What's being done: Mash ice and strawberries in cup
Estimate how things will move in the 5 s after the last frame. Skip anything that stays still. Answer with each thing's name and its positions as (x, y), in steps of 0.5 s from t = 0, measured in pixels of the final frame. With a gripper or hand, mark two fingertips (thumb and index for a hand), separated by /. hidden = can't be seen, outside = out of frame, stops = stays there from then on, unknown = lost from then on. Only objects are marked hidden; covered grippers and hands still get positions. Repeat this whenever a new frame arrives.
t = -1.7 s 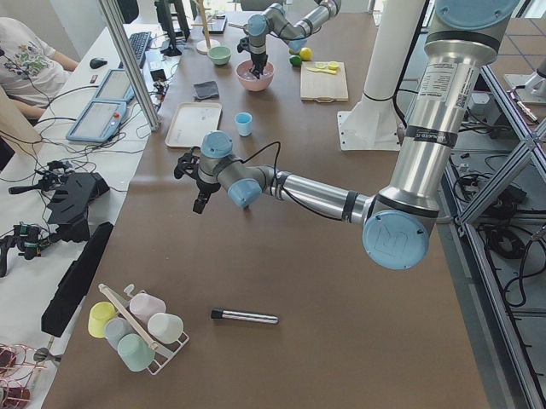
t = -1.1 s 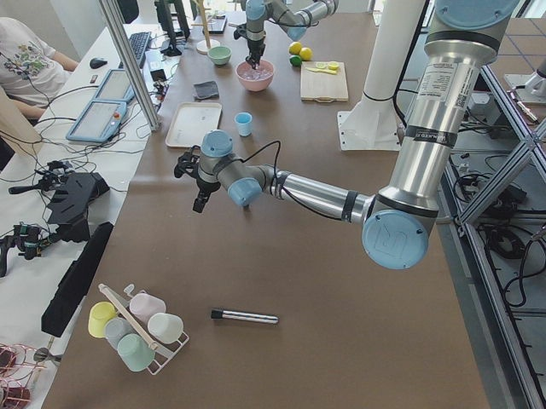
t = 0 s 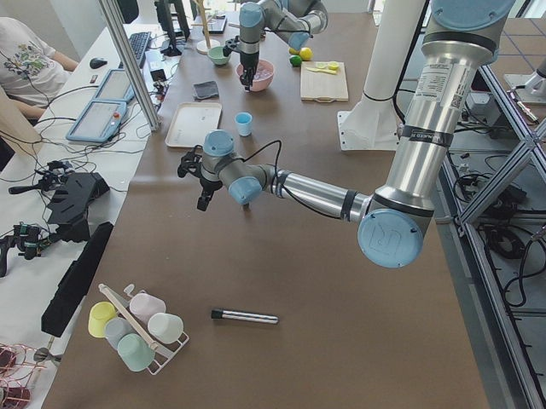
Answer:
clear ice cube: (247, 89) (243, 97) (239, 105) (241, 110) (244, 115) hidden hidden hidden hidden hidden hidden
robot's left gripper: (203, 208)/(213, 188) (205, 209)/(215, 189) (205, 208)/(215, 188) (205, 207)/(215, 187) (205, 206)/(215, 186) (206, 207)/(216, 187) (206, 206)/(215, 186) (214, 199)/(222, 180) (225, 198)/(233, 180) (234, 208)/(242, 190) (235, 211)/(243, 193)
robot's right gripper: (247, 88)/(249, 85) (238, 101)/(240, 97) (238, 107)/(240, 103) (241, 114)/(242, 110) (244, 117)/(245, 113) (244, 118)/(245, 113) (238, 115)/(241, 104) (233, 77)/(236, 66) (244, 27)/(245, 17) (254, 16)/(253, 6) (259, 20)/(257, 11)

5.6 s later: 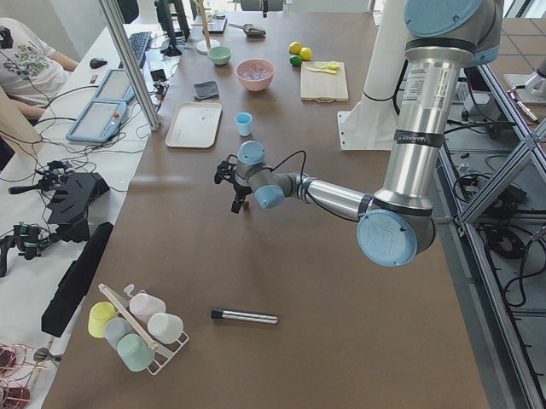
small red strawberry: (246, 205) (245, 206) (245, 206) (244, 204) (243, 201) (242, 197) (238, 146) (238, 123) (235, 113) (238, 111) (241, 114)
robot's left gripper: (236, 211)/(244, 193) (239, 208)/(247, 192) (242, 209)/(249, 195) (243, 210)/(249, 198) (243, 206)/(246, 200) (240, 193)/(242, 187) (237, 150)/(239, 144) (244, 116)/(246, 110) (236, 109)/(239, 104) (237, 115)/(239, 110) (241, 116)/(243, 111)

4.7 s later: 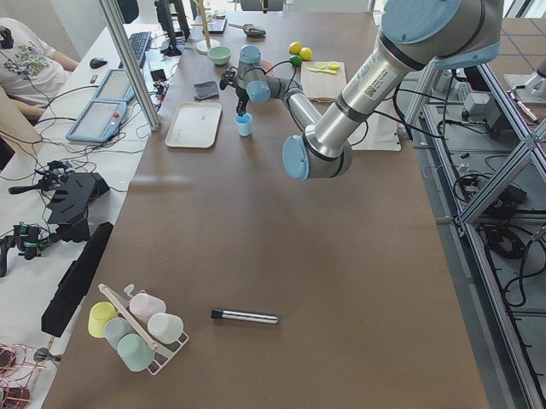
person's hand: outside outside outside outside outside (73, 65)/(80, 60) (73, 51)/(79, 50) (73, 37)/(78, 40) (77, 37)/(81, 38) (82, 41)/(86, 39) (85, 44)/(89, 40)
robot's left gripper: (240, 116)/(242, 110) (241, 118)/(243, 113) (241, 120)/(243, 113) (239, 119)/(245, 105) (229, 132)/(234, 116) (204, 173)/(206, 154) (190, 241)/(192, 217) (221, 300)/(223, 272) (253, 323)/(254, 294) (257, 332)/(257, 303) (260, 330)/(261, 302)

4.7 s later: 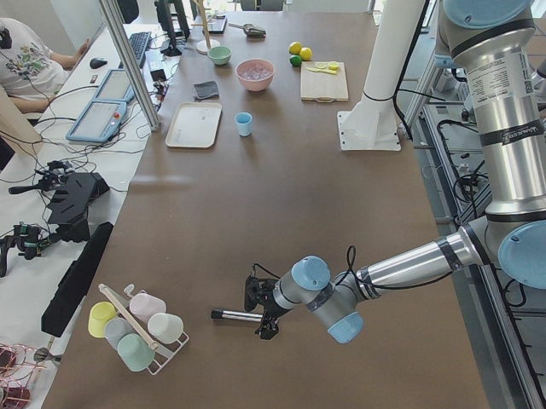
steel muddler with black tip: (244, 316) (244, 316) (244, 316) (244, 316) (244, 316) (244, 317) (243, 317) (236, 289) (228, 251) (210, 187) (206, 147)
robot's left gripper: (258, 331)/(259, 302) (261, 332)/(263, 304) (262, 332)/(264, 305) (263, 326)/(264, 304) (264, 326)/(265, 309) (265, 326)/(266, 312) (265, 322)/(265, 314) (264, 303)/(265, 295) (248, 254)/(248, 246) (228, 180)/(228, 173) (218, 137)/(218, 131)

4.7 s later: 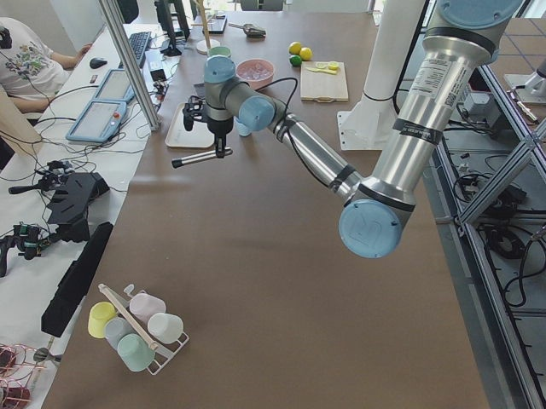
steel muddler with black tip: (201, 158) (211, 138) (220, 119) (227, 108) (233, 105) (237, 104) (240, 103) (244, 103) (247, 104) (249, 105) (250, 101)
robot's left gripper: (221, 157)/(221, 151) (224, 123)/(223, 117) (238, 104)/(235, 98) (244, 98)/(240, 92) (248, 91)/(243, 86) (249, 92)/(245, 87) (253, 88)/(248, 83) (263, 86)/(258, 82) (268, 89)/(264, 86) (262, 87)/(257, 83) (258, 76)/(253, 72)

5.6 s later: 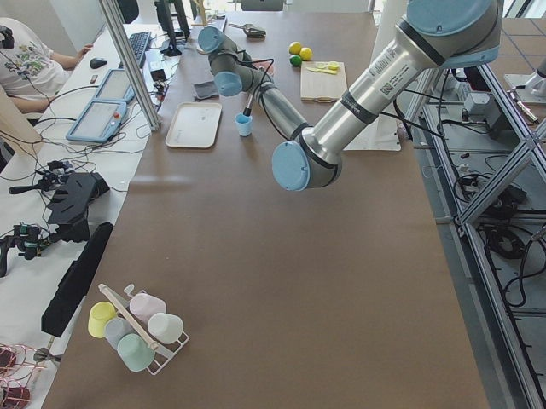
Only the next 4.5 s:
steel muddler with black tip: (251, 96) (248, 96) (247, 98) (249, 100) (247, 100) (246, 100) (248, 102) (243, 108) (220, 118) (197, 128)
robot's left gripper: (262, 79)/(257, 76) (258, 78)/(253, 74) (257, 81)/(252, 78) (259, 86)/(255, 83) (257, 79)/(252, 75) (254, 79)/(249, 76) (259, 90)/(254, 87) (257, 84)/(253, 81) (244, 75)/(240, 72) (218, 109)/(214, 104)

